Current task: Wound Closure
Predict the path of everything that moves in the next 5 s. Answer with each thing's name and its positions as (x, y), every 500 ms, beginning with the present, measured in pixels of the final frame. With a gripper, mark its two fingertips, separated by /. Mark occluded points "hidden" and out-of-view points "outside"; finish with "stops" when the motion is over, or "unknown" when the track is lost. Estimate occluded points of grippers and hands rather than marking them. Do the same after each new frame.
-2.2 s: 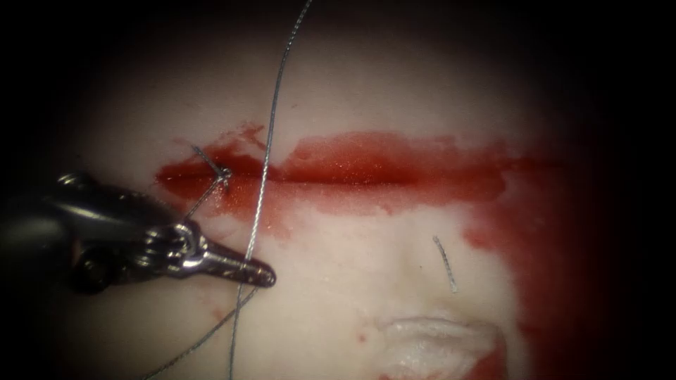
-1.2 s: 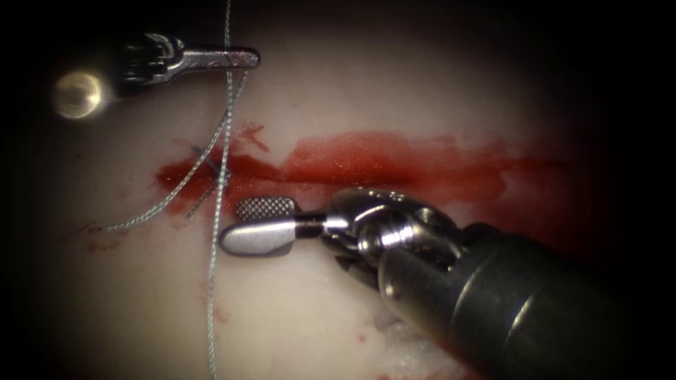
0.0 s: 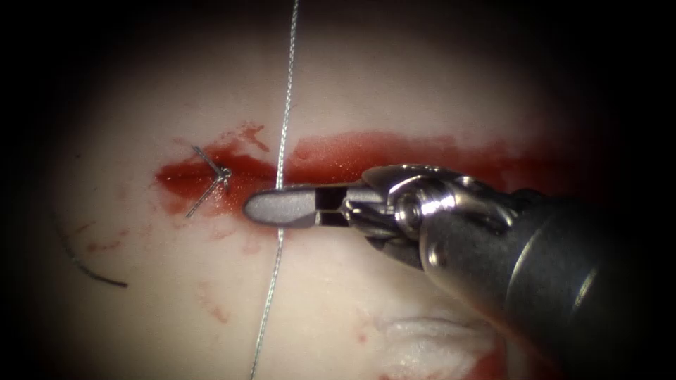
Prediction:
grey braided suture thread: (279, 192) (285, 195) (292, 199) (298, 198) (303, 193) (308, 188) (240, 179) (255, 190) stops
left gripper: outside outside outside (208, 361)/(201, 242) (238, 370)/(240, 304) (268, 379)/(279, 366) (264, 169)/(261, 174) (279, 52)/(276, 57) (273, 34)/(270, 39) (263, 20)/(261, 26) (234, 67)/(234, 58)
right gripper: (244, 208)/(247, 205) (274, 129)/(277, 126) (304, 50)/(307, 48) (322, 3)/(325, 1) outside outside outside (345, 179)/(348, 157) (268, 262)/(272, 234) (206, 323)/(210, 295) (221, 256)/(224, 252)

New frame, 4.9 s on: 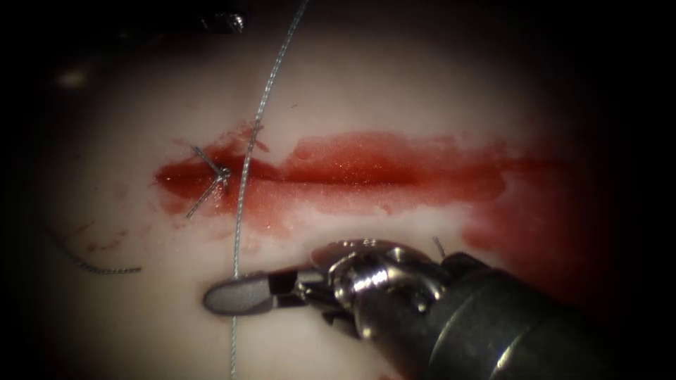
grey braided suture thread: (242, 188) (283, 188) (354, 220) (378, 233) (370, 234) (360, 224) (342, 183) (350, 153) (291, 187) stops
left gripper: (243, 20)/(239, 26) (200, 252)/(218, 184) (247, 340)/(252, 298) (314, 339)/(299, 297) (394, 277)/(356, 218) (407, 256)/(392, 234) (315, 139)/(311, 145) (200, 12)/(196, 18) outside outside outside
right gripper: (204, 300)/(207, 296) (287, 80)/(290, 77) outside outside outside outside outside (372, 92)/(378, 65) (453, 110)/(450, 87) (408, 170)/(405, 163) (289, 249)/(291, 244)

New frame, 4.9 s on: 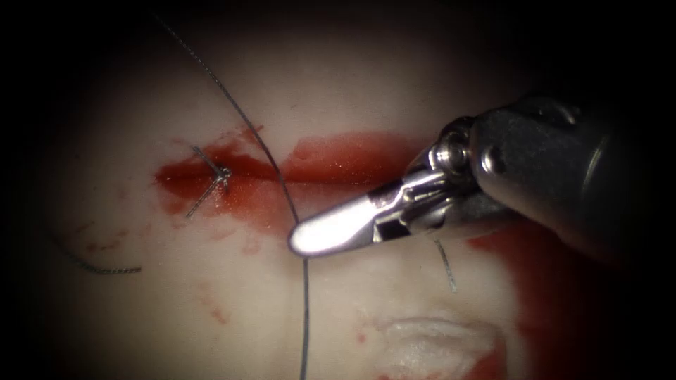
grey braided suture thread: (287, 190) (288, 190) (318, 191) (354, 191) (391, 192) (384, 194) (376, 195) (354, 195) (298, 181) (243, 166) (219, 162)
curved suture needle: hidden hidden hidden hidden hidden hidden hidden hidden (343, 373) (319, 359) (311, 356)
left gripper: outside outside outside outside (242, 307)/(212, 249) (367, 291)/(345, 303) (448, 286)/(421, 304) (363, 202)/(359, 207) (181, 30)/(177, 36) outside outside
right gripper: (290, 244)/(293, 239) (283, 270)/(286, 266) outside outside outside outside outside outside (356, 107)/(357, 78) (346, 239)/(351, 214) (305, 320)/(316, 292)

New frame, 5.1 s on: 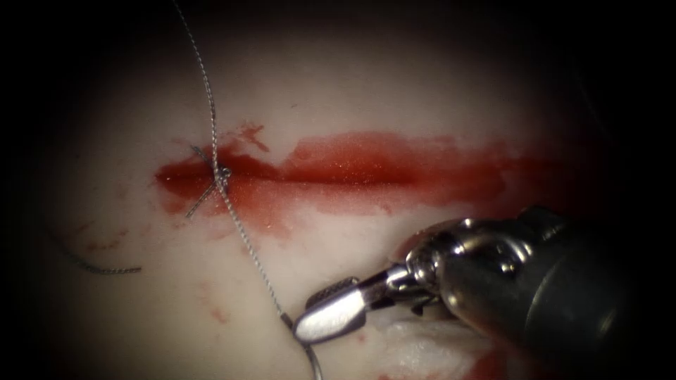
grey braided suture thread: (215, 161) (212, 161) (230, 146) (304, 87) (349, 59) (336, 76) (323, 82) (322, 74) (320, 68) (300, 61) (230, 54)
curved suture needle: (311, 356) (310, 354) (305, 338) (291, 263) (320, 213) (313, 251) (305, 259) (305, 240) (306, 228) (295, 216) (256, 198)
left gripper: outside outside outside (128, 123)/(126, 105) (162, 251)/(191, 212) (139, 225)/(183, 178) (217, 338)/(231, 205) (233, 354)/(245, 220) (250, 316)/(252, 240) (259, 280)/(260, 260) (235, 268)/(231, 248)
right gripper: (296, 334)/(307, 304) (253, 327)/(266, 300) (217, 238)/(220, 234) (259, 104)/(263, 101) (302, 56)/(305, 53) (291, 85)/(295, 82) (281, 100)/(284, 96) (277, 100)/(283, 83) (272, 105)/(281, 78) (269, 102)/(279, 75) (278, 91)/(297, 62)

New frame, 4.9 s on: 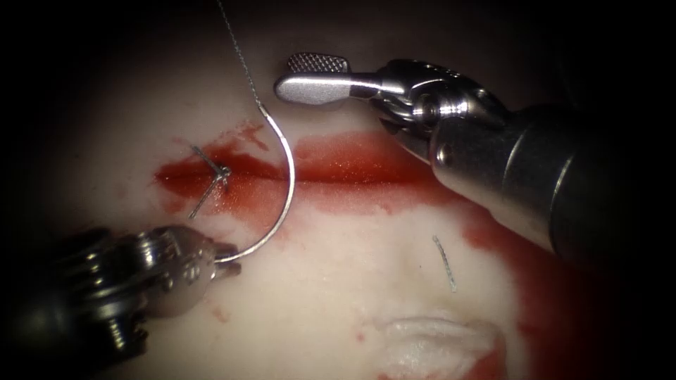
grey braided suture thread: (239, 53) (194, 60) (199, 61) (192, 65) (195, 64) (213, 57) (265, 30) (283, 21) (291, 19) (291, 16) (261, 10)
curved suture needle: (263, 203) (229, 177) (235, 185) (234, 189) (238, 193) (251, 208) (266, 159) (262, 141) (253, 136) (245, 130) (239, 120)
left gripper: (240, 270)/(237, 250) (215, 258)/(210, 242) (227, 262)/(222, 246) (224, 261)/(219, 245) (227, 264)/(222, 248) (243, 294)/(177, 192) (215, 214)/(213, 216) (222, 200)/(239, 230) (241, 210)/(256, 235) (256, 215)/(269, 236) (250, 198)/(265, 217)
right gripper: (275, 89)/(288, 62) (290, 99)/(332, 60) (237, 138)/(285, 90) (214, 166)/(260, 113) (213, 149)/(234, 125) (225, 138)/(239, 121) (237, 81)/(240, 61) (236, 67)/(245, 35) (233, 69)/(251, 21) (232, 77)/(257, 18) (241, 116)/(259, 61)

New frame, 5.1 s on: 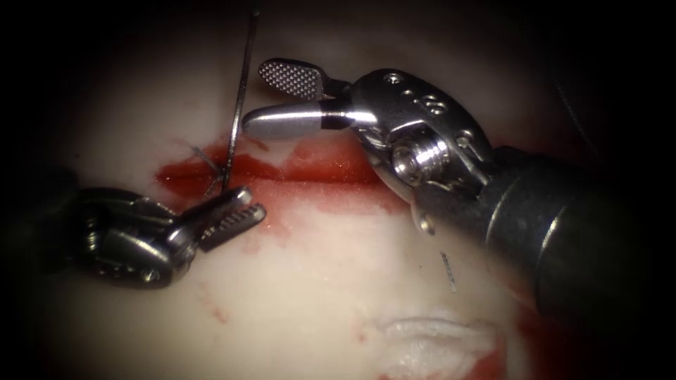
grey braided suture thread: (256, 8) (265, 16) (267, 17) (312, 7) hidden hidden hidden hidden (383, 95) (371, 95) (370, 95)
curved suture needle: (238, 118) (246, 125) (255, 124) (298, 109) (304, 92) (310, 75) (308, 70) (295, 82) (284, 91) stops
left gripper: (249, 194)/(264, 213) (258, 201)/(275, 221) (240, 198)/(273, 223) (181, 189)/(272, 232) (233, 203)/(290, 233) (285, 216)/(307, 233) (314, 226)/(317, 235) (310, 230)/(313, 239) (304, 230)/(307, 239) (288, 214)/(292, 223) (287, 202)/(292, 211)
right gripper: (243, 123)/(260, 70) (230, 99)/(246, 55) (229, 64)/(236, 46) (275, 42)/(280, 27) (287, 27)/(293, 17) (300, 12)/(306, 6) (300, 9)/(305, 3) (280, 24)/(285, 10) (263, 35)/(268, 15) stops

